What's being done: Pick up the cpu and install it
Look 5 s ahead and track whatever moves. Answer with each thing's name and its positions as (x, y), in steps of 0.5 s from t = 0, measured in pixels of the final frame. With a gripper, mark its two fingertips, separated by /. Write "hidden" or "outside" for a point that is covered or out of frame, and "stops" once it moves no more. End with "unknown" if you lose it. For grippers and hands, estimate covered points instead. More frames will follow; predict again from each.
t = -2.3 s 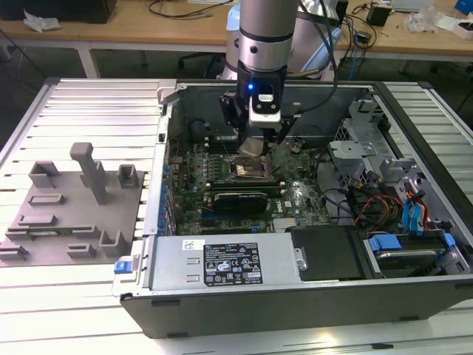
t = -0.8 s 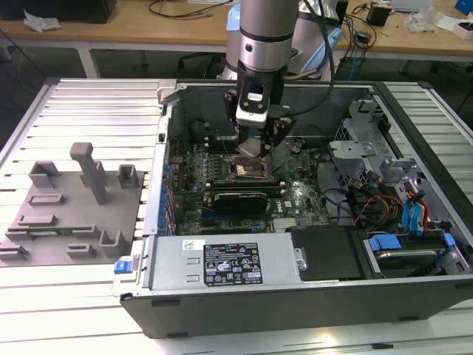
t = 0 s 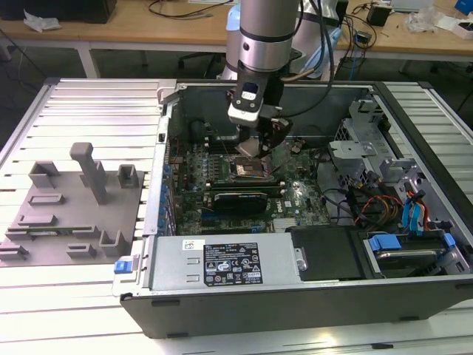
silver square CPU: (251, 147) (250, 147) (250, 147) (250, 147) (250, 147) (250, 147) (250, 148) (250, 152) (250, 156) (250, 160) (250, 163)
gripper: (261, 157)/(245, 144) (260, 157)/(246, 144) (258, 158)/(247, 144) (257, 159)/(248, 144) (255, 159)/(249, 144) (254, 159)/(250, 144) (253, 159)/(250, 144) (254, 169)/(250, 153) (254, 172)/(250, 156) stops

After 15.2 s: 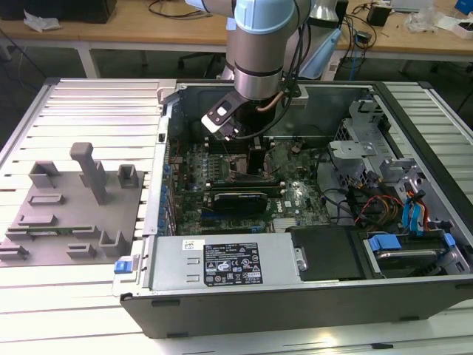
gripper: (252, 174)/(248, 152) (251, 171)/(248, 157) (250, 167)/(249, 162) (250, 164)/(250, 164) stops

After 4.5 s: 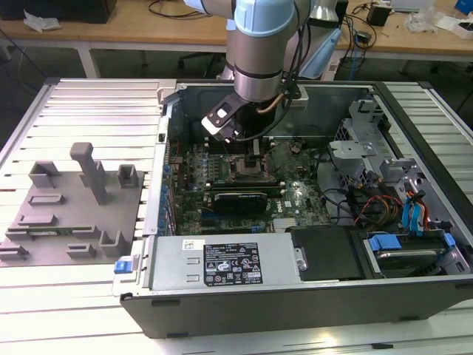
gripper: (250, 166)/(250, 165) (250, 163)/(250, 163) (251, 156)/(251, 156) (252, 152)/(252, 151) (252, 151)/(252, 151) (252, 151)/(252, 151) (252, 151)/(252, 151) (252, 150)/(252, 150) (252, 148)/(252, 147) stops

